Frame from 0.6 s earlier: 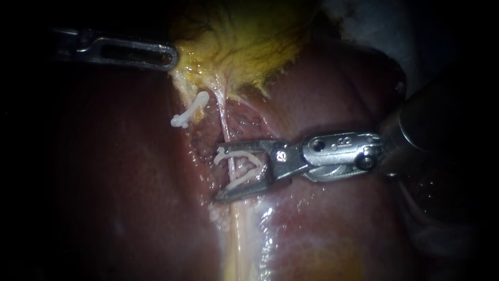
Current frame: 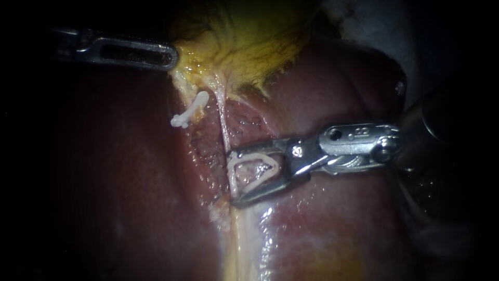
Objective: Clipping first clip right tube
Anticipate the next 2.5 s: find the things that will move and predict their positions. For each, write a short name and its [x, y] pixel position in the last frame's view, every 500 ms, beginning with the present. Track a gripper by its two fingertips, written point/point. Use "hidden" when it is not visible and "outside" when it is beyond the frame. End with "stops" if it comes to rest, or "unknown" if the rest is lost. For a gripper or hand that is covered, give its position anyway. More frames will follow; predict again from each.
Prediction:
white surgical clip: [253, 171] [260, 166] [245, 176] [235, 185] [233, 191] [230, 196]
right gripper: [230, 154]/[233, 204] [240, 151]/[241, 195] [225, 162]/[229, 203] [214, 176]/[219, 211] [208, 188]/[213, 212] [203, 199]/[207, 214]

